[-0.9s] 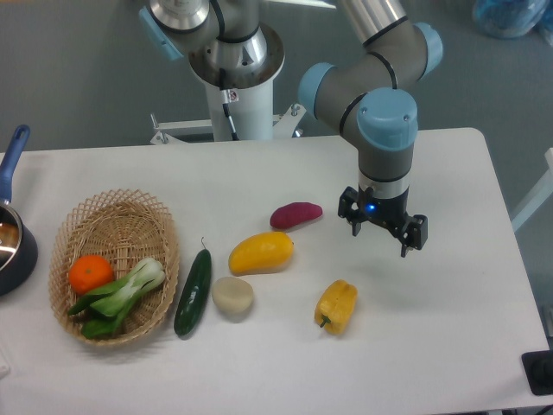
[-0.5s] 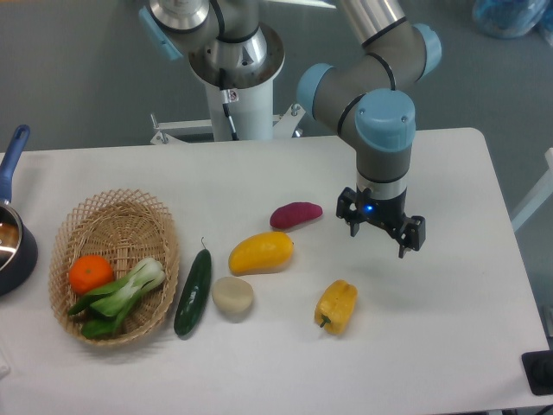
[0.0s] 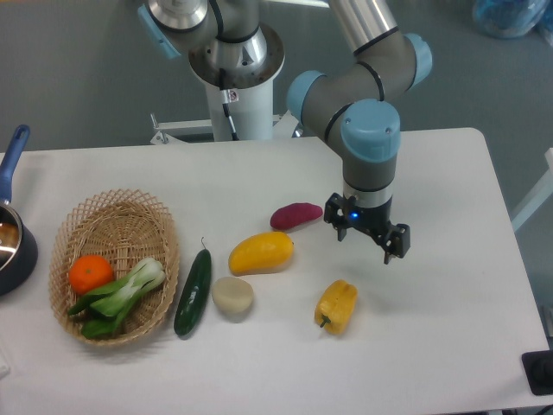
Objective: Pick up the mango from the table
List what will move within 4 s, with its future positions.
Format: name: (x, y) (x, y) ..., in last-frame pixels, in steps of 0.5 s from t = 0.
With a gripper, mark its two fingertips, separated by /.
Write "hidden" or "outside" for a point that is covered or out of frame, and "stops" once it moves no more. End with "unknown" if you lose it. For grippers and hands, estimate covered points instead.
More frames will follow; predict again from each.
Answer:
yellow mango: (261, 253) (261, 253) (261, 253) (261, 253) (261, 253) (261, 255) (290, 254) (333, 251) (362, 248)
gripper: (390, 261)/(347, 240) (355, 263)/(315, 239) (299, 269)/(267, 240) (277, 259)/(248, 229) (276, 264)/(247, 234) (285, 263)/(257, 233) (277, 261)/(267, 252) (327, 248)/(312, 240) (397, 245)/(378, 239)

